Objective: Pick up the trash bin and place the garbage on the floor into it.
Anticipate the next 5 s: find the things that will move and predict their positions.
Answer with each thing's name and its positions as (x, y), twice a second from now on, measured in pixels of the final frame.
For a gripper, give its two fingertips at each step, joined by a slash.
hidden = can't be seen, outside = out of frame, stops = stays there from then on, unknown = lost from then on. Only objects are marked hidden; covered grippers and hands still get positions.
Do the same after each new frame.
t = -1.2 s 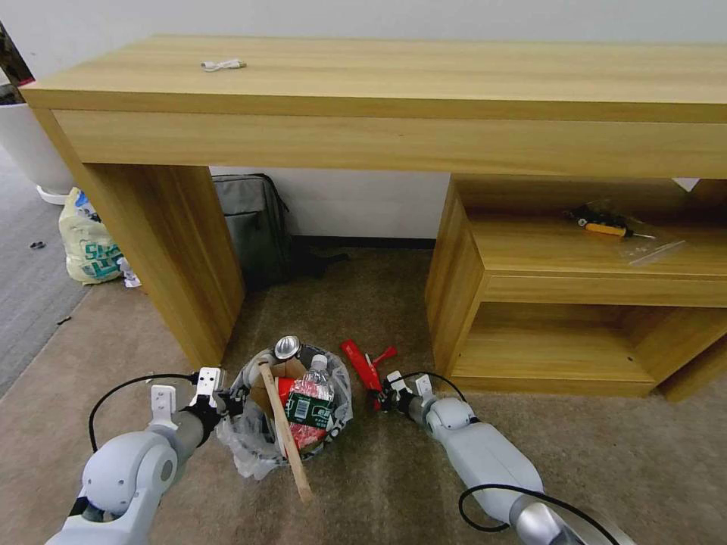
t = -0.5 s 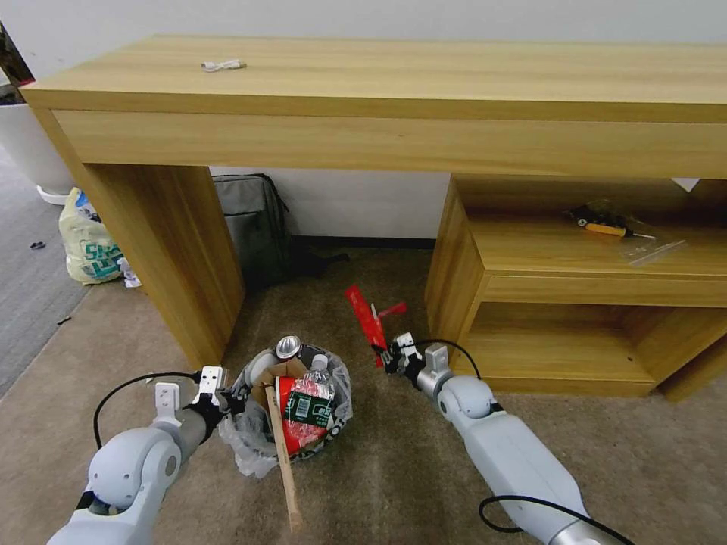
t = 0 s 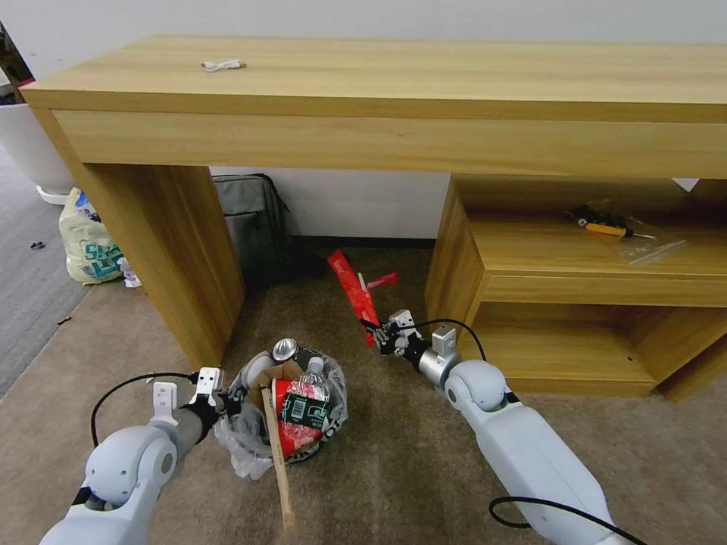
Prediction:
bag-lined trash bin: (282, 409) (283, 409) (284, 409) (285, 409) (287, 410) (287, 410) (287, 411) (278, 412) (273, 411) (266, 407) (260, 403)
red wrapper: (357, 294) (311, 293) (300, 329) (290, 364) (292, 383) (287, 396) (287, 397) (276, 399) (269, 397) (262, 394) (255, 388)
robot's left gripper: (249, 387)/(249, 387) (250, 387)/(250, 387) (250, 385)/(250, 385) (253, 386)/(254, 386) (255, 387)/(256, 387) (256, 387)/(256, 387) (255, 389)/(255, 389) (243, 390)/(243, 390) (237, 389)/(237, 389) (232, 389)/(232, 389) (223, 384)/(224, 384)
robot's right gripper: (362, 319)/(361, 320) (318, 329)/(317, 330) (301, 367)/(300, 369) (303, 396)/(302, 397) (304, 401)/(298, 404) (315, 393)/(287, 408) (332, 366)/(293, 388) (360, 318)/(318, 339) (430, 304)/(386, 321) (475, 327)/(425, 338) (485, 327)/(434, 335)

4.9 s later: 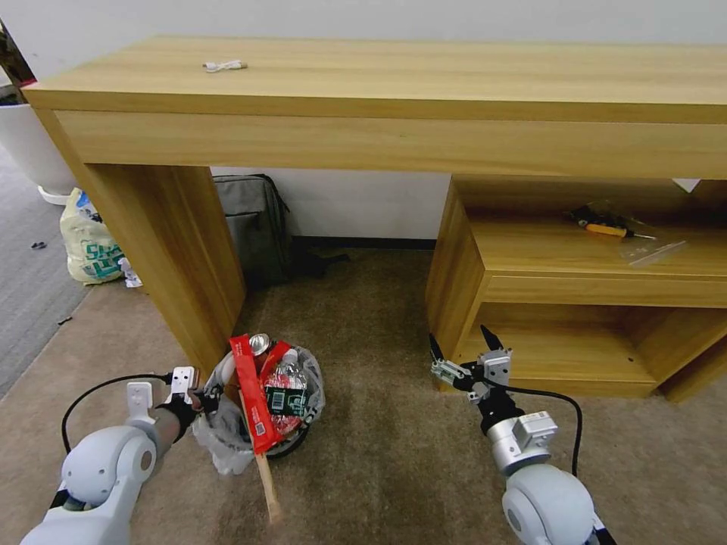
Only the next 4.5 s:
bag-lined trash bin: (260, 404) (260, 396) (260, 394) stops
red wrapper: (256, 391) (251, 379) (250, 377) (253, 368) stops
robot's left gripper: (224, 385)/(225, 385) (223, 379)/(223, 379) (223, 381)/(224, 381) (214, 384)/(235, 382) (200, 387)/(241, 384) (189, 391)/(233, 388) (184, 398)/(227, 397) (156, 404)/(201, 404) (105, 421)/(161, 412) (103, 424)/(164, 411)
robot's right gripper: (483, 328)/(431, 337) (483, 325)/(432, 333) (477, 326)/(427, 333) (476, 326)/(426, 333) (475, 327)/(426, 334) (475, 325)/(426, 331) (476, 322)/(426, 329) (479, 319)/(429, 325) (506, 318)/(453, 323) (545, 350)/(479, 354)

